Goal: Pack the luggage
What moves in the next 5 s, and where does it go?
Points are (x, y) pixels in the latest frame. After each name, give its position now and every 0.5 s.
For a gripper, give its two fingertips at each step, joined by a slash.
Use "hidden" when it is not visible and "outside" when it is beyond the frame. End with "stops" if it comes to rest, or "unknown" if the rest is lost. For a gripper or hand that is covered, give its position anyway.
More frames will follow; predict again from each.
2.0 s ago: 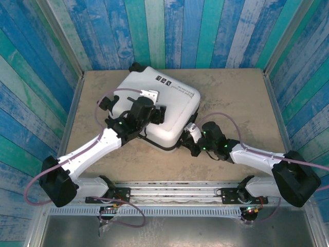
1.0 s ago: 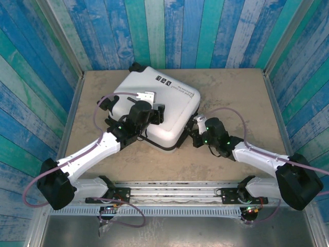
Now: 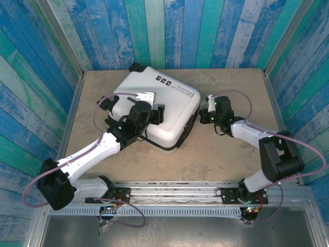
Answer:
white hard-shell suitcase: (154, 108) (153, 108) (153, 108) (153, 108) (153, 108) (153, 108) (147, 108) (142, 108) (141, 112) stops
robot's left gripper: (150, 106)/(164, 108) (148, 107)/(162, 109) (172, 121)/(188, 129) (208, 139)/(223, 152) (192, 130)/(205, 140) (185, 131)/(196, 140) (185, 132)/(188, 134) (171, 149)/(172, 150) (169, 158)/(170, 160) stops
robot's right gripper: (201, 112)/(201, 112) (201, 110)/(201, 110) (207, 111)/(215, 112) (240, 113)/(251, 118) (232, 120)/(242, 124) (228, 122)/(238, 125) (224, 121)/(232, 123) (199, 134)/(207, 130) (190, 146)/(197, 139) (184, 142)/(190, 136) (184, 136)/(186, 134)

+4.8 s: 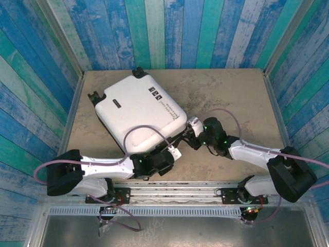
white hard-shell suitcase: (140, 114) (140, 114) (147, 116) (153, 117) (155, 118) (156, 120) (161, 122) (153, 103) (145, 90) stops
robot's left gripper: (169, 158)/(170, 160) (169, 158)/(170, 160) (175, 160)/(176, 162) (184, 162)/(185, 164) (184, 162)/(185, 164) (186, 163)/(186, 165) (185, 170)/(184, 186) (168, 135)/(177, 151) (141, 122)/(162, 131) (97, 134)/(116, 129) (90, 129)/(107, 122)
robot's right gripper: (182, 138)/(187, 133) (186, 134)/(186, 134) (196, 131)/(196, 131) (203, 127)/(203, 127) (204, 125)/(204, 125) (204, 126)/(204, 126) (214, 95)/(223, 92) (219, 103)/(230, 104) (222, 111)/(236, 112) (226, 120)/(245, 120) (224, 114)/(242, 113)

